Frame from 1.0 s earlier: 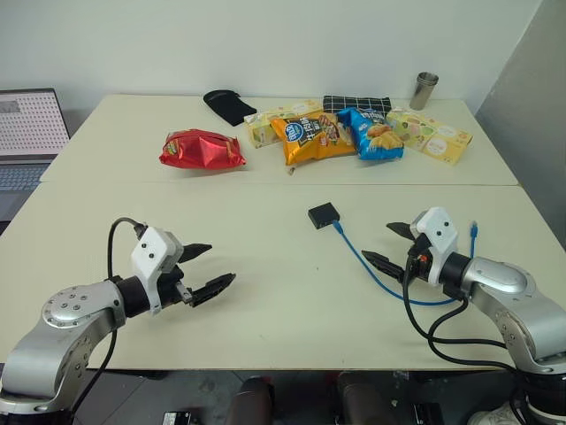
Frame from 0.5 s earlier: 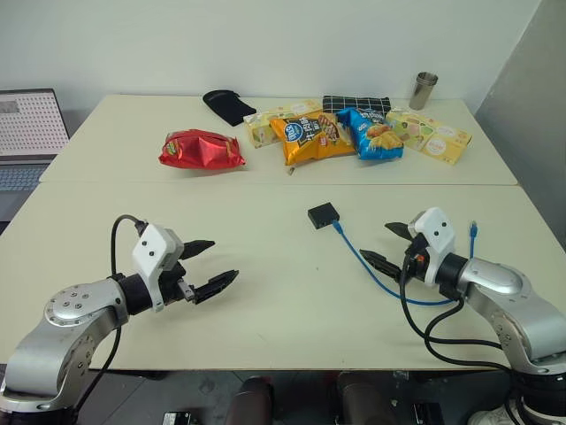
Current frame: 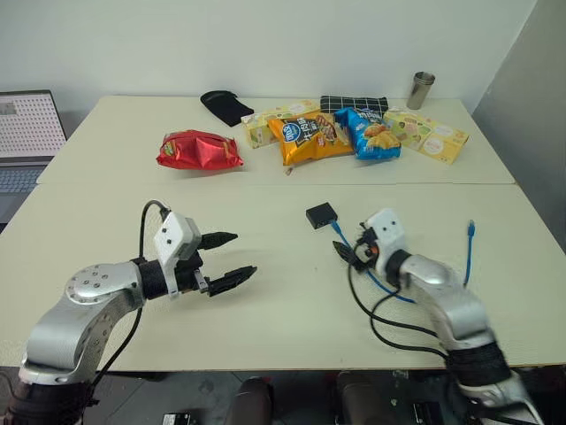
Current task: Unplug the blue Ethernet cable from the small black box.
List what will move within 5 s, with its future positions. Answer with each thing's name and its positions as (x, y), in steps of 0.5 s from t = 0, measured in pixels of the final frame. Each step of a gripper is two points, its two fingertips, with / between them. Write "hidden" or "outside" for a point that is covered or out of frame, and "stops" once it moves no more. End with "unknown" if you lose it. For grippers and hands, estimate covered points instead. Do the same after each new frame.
small black box: (323, 215) (323, 215) (320, 225) (269, 228) (267, 244) (268, 246) (278, 254) (283, 265) (284, 268) (282, 270) (269, 274)
blue Ethernet cable: (413, 274) (413, 274) (417, 277) (391, 251) (387, 255) (387, 256) (396, 263) (402, 267) (401, 270) (401, 270) (407, 269)
left gripper: (238, 236)/(257, 267) (245, 237)/(263, 269) (240, 227)/(260, 251) (262, 236)/(275, 255) (271, 232)/(274, 248) (270, 236)/(271, 244) (279, 246)/(280, 253) (286, 256)/(287, 264) (287, 260)/(287, 268) (285, 261)/(286, 269) (272, 266)/(272, 274)
right gripper: (359, 223)/(333, 241) (337, 220)/(320, 230) (341, 228)/(334, 233) (287, 214)/(287, 223) (283, 226)/(283, 234) (282, 227)/(285, 236) (308, 238)/(313, 264) (305, 238)/(302, 263) (302, 248)/(298, 269) (302, 253)/(299, 267) (313, 248)/(311, 258)

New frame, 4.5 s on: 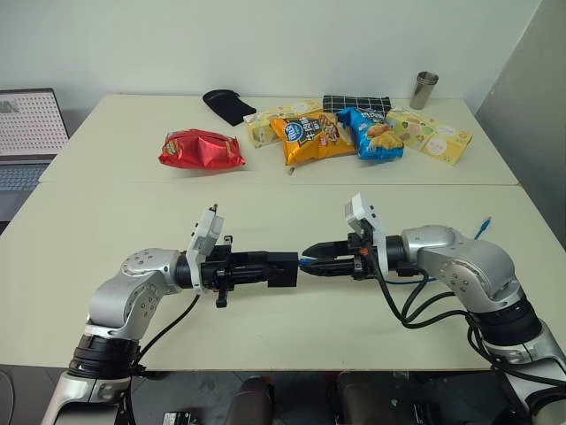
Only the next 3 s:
small black box: (282, 270) (269, 274) (256, 277) (246, 259) (217, 230) (179, 208) (172, 213)
blue Ethernet cable: (401, 270) (407, 269) (414, 268) (419, 261) stops
left gripper: (285, 261)/(286, 269) (272, 266)/(272, 274) (258, 270)/(259, 278) (247, 251)/(250, 259) (217, 224)/(223, 231) (173, 209)/(187, 214) (148, 242)/(178, 245)
right gripper: (302, 253)/(299, 267) (313, 248)/(311, 258) (325, 243)/(323, 248) (341, 220)/(334, 230) (332, 214)/(321, 236) (296, 226)/(287, 255) (302, 229)/(292, 257)

